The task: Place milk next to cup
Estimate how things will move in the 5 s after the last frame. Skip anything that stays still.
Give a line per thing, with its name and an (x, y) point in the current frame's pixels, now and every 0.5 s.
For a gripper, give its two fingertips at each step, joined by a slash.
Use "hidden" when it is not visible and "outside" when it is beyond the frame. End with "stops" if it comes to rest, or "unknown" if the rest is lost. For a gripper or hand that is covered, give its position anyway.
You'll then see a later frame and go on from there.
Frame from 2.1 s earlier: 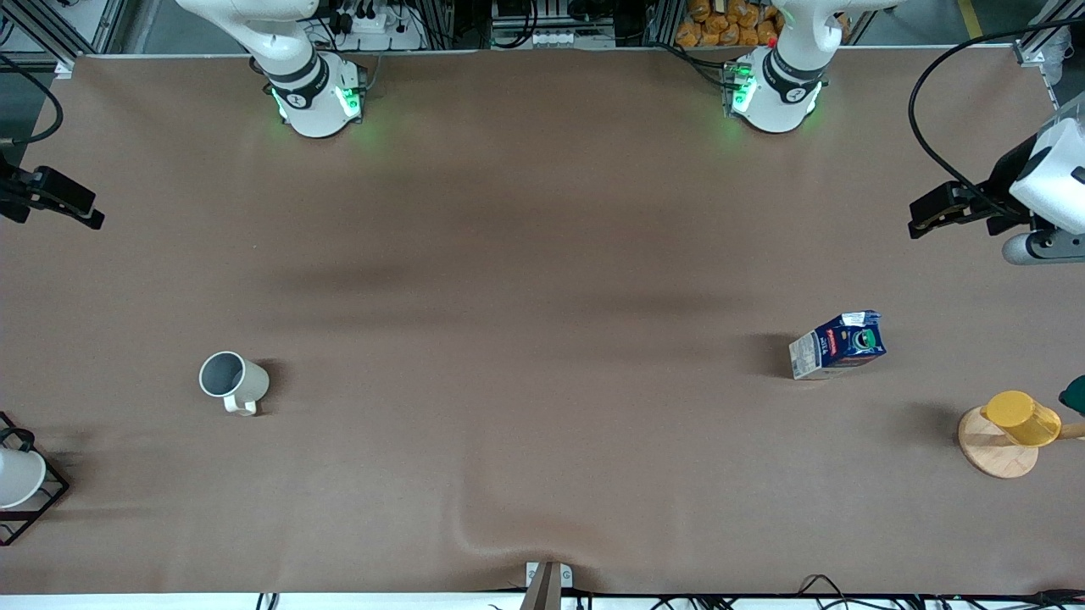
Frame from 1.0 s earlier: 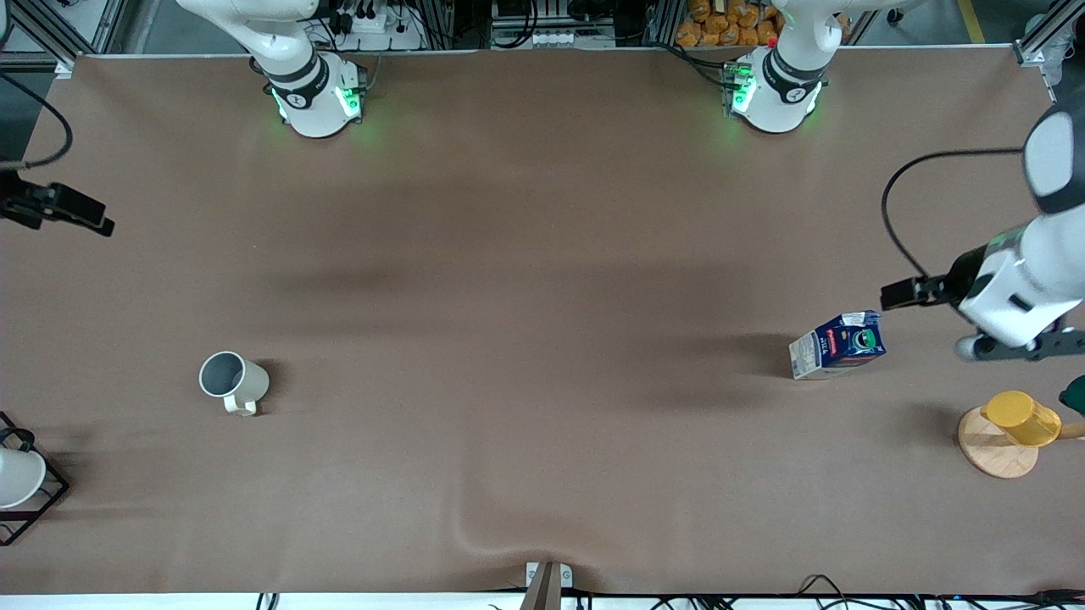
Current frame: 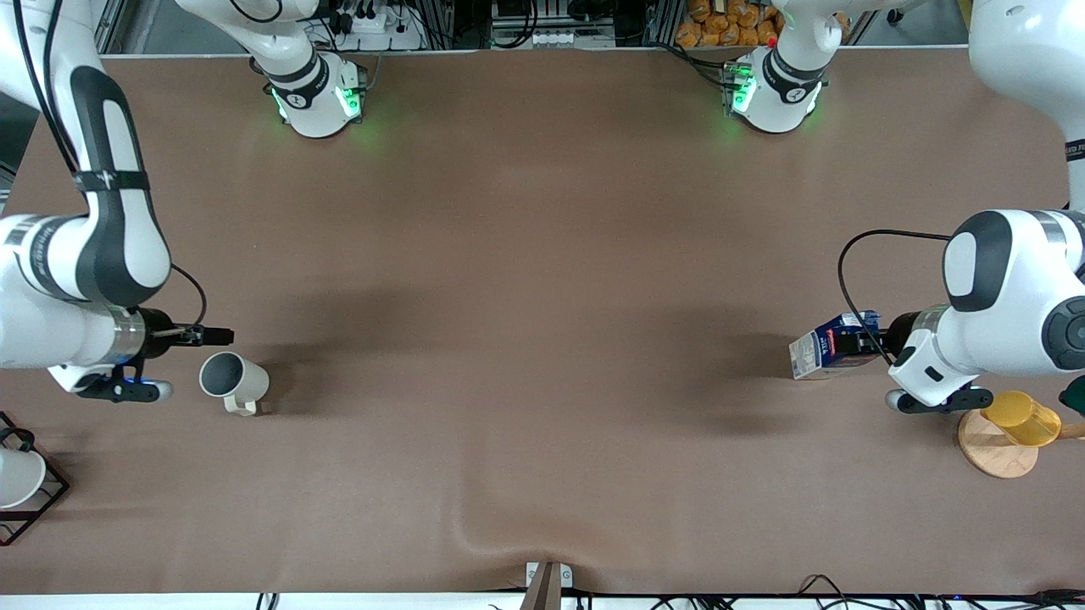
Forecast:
grey-white mug: (234, 381) (234, 381) (234, 381) (237, 378) (239, 374) (243, 375) (249, 374) (251, 373) (301, 360) (369, 343) (437, 327)
blue and white milk carton: (838, 346) (838, 346) (838, 346) (838, 346) (838, 346) (840, 348) (853, 348) (861, 328) (861, 307) (859, 287) (856, 267)
robot's left gripper: (839, 344)/(891, 340) (835, 339)/(887, 334) (837, 336)/(887, 330) (836, 337)/(885, 331) (842, 336)/(873, 332) (844, 338)/(871, 335) (859, 339)/(888, 336) (872, 312)/(903, 309) (873, 277)/(906, 276) (882, 248)/(917, 248) (867, 238)/(902, 239)
robot's right gripper: (180, 333)/(228, 336) (166, 374)/(214, 361) (179, 378)/(223, 363) (204, 375)/(233, 364) (217, 374)/(220, 373) (214, 384)/(216, 383) (220, 382)/(223, 381) (223, 382)/(225, 381) (241, 376)/(244, 374) (338, 349)/(341, 348) (412, 328)/(415, 327)

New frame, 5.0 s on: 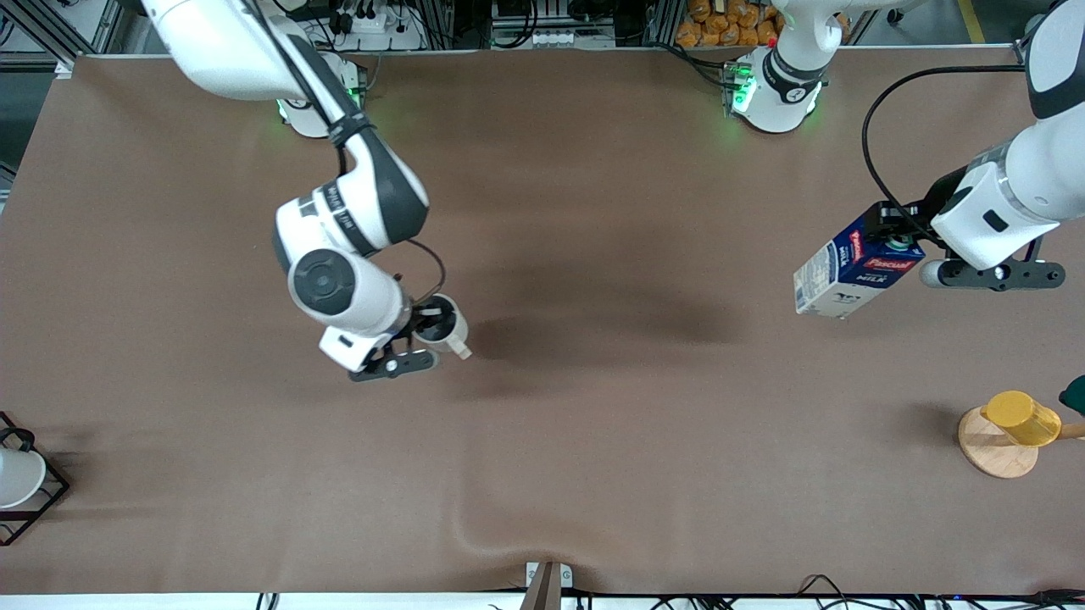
grey-white mug: (442, 325) (513, 327) (564, 331) (590, 327) (595, 334) stops
blue and white milk carton: (856, 266) (831, 240) (805, 218) (782, 205) (759, 202) (724, 210) (689, 218) (654, 229) (619, 241) (596, 252) (593, 259)
robot's left gripper: (866, 236)/(899, 237) (841, 212)/(873, 214) (809, 196)/(841, 194) (788, 185)/(820, 181) (775, 181)/(807, 177) (754, 179)/(786, 174) (691, 200)/(721, 193) (634, 214)/(662, 205) (602, 226)/(629, 219) (588, 230)/(615, 223) (587, 246)/(613, 239)
robot's right gripper: (417, 326)/(420, 325) (496, 328)/(498, 327) (540, 331)/(542, 331) (566, 318)/(569, 318) (570, 324)/(576, 324) (561, 324)/(585, 325) (543, 329)/(589, 334) (454, 346)/(507, 351) (270, 339)/(328, 334) (123, 262)/(186, 257) (68, 250)/(133, 245)

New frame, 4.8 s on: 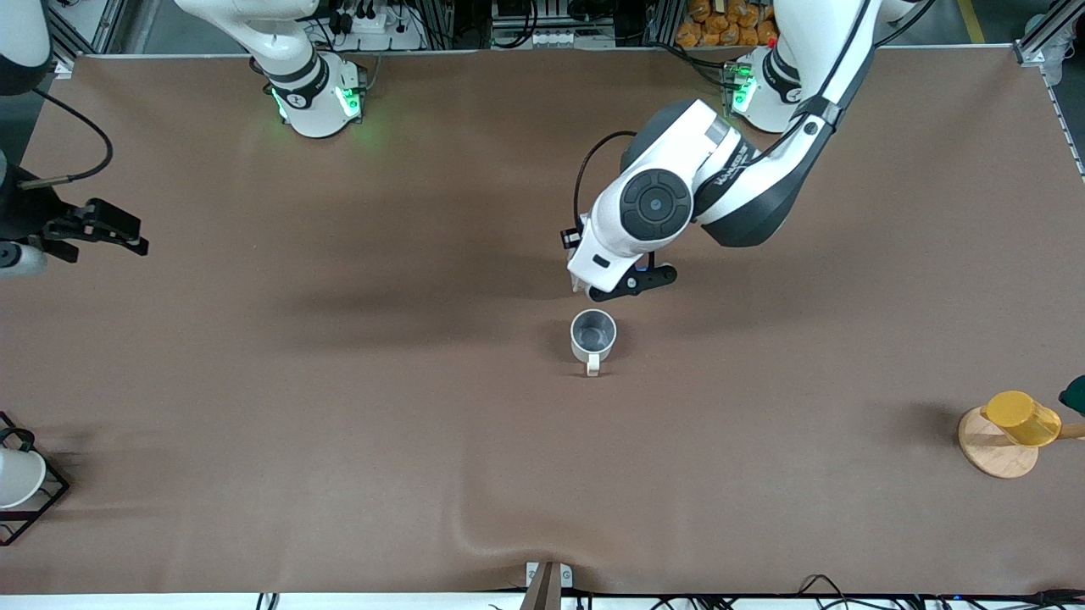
blue and white milk carton: (593, 259) hidden hidden hidden hidden hidden hidden hidden (593, 281) stops
robot's left gripper: (584, 238)/(610, 231) (584, 258)/(610, 252) (579, 264)/(606, 260) (580, 267)/(607, 262) (580, 269)/(610, 265) (572, 273)/(621, 265) (584, 276)/(638, 266) (707, 299)/(764, 282) (813, 312)/(873, 298) (859, 300)/(922, 287) (866, 293)/(930, 280)
robot's right gripper: (79, 256)/(144, 249) (54, 243)/(121, 238) (48, 240)/(115, 236) (48, 242)/(116, 237) (57, 243)/(124, 236) (59, 244)/(126, 237) (62, 244)/(129, 237) (63, 244)/(130, 237) (68, 244)/(135, 236) stops

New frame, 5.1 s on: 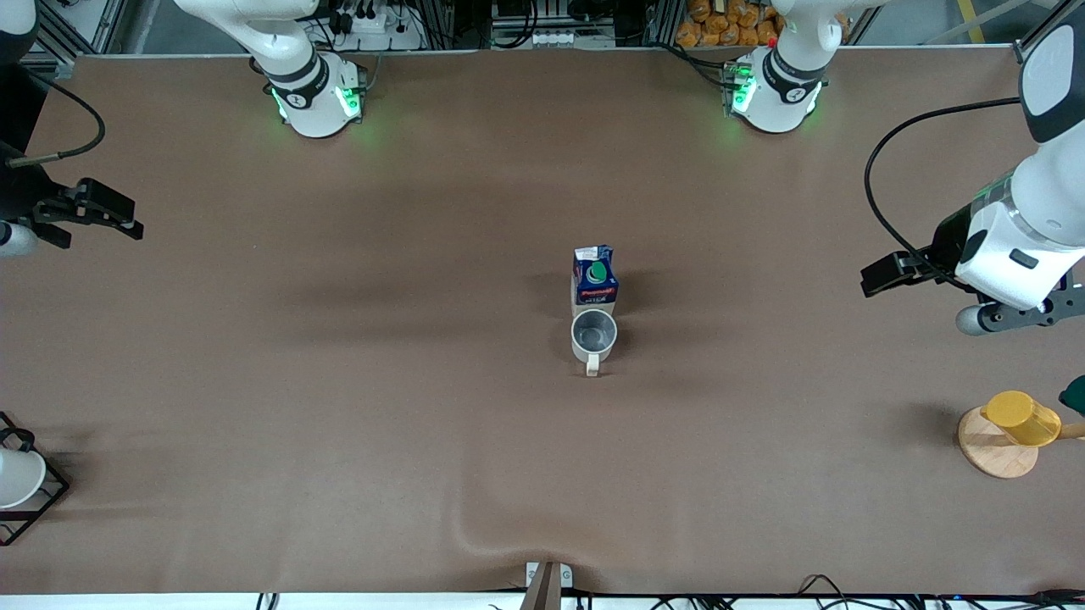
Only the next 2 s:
robot's left gripper: (867, 291)/(932, 278) (871, 285)/(936, 272) (874, 280)/(940, 267) (898, 250)/(967, 238) (889, 223)/(958, 214)

